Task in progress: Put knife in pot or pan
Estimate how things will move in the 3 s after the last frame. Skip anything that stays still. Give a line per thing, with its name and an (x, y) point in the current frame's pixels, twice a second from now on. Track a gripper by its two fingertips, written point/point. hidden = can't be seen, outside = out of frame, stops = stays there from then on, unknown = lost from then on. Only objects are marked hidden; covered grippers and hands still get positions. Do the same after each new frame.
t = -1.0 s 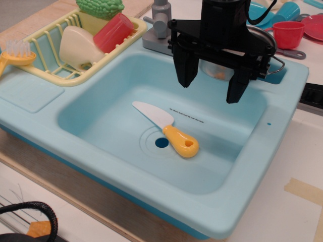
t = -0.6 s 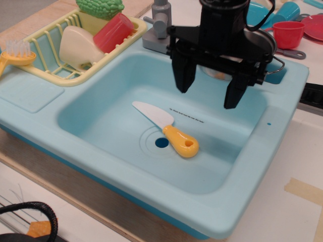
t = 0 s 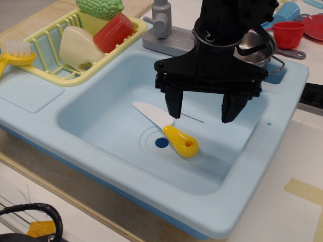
yellow-handled toy knife: (168, 129) (168, 129) (168, 129) (171, 130) (175, 131) (174, 102) (176, 52)
black robot gripper: (176, 118)/(226, 122) (162, 125)/(207, 121) (154, 138)/(197, 132) (159, 146)/(194, 139) (166, 150)/(190, 145) (163, 121)/(188, 117) (162, 71)/(190, 70)

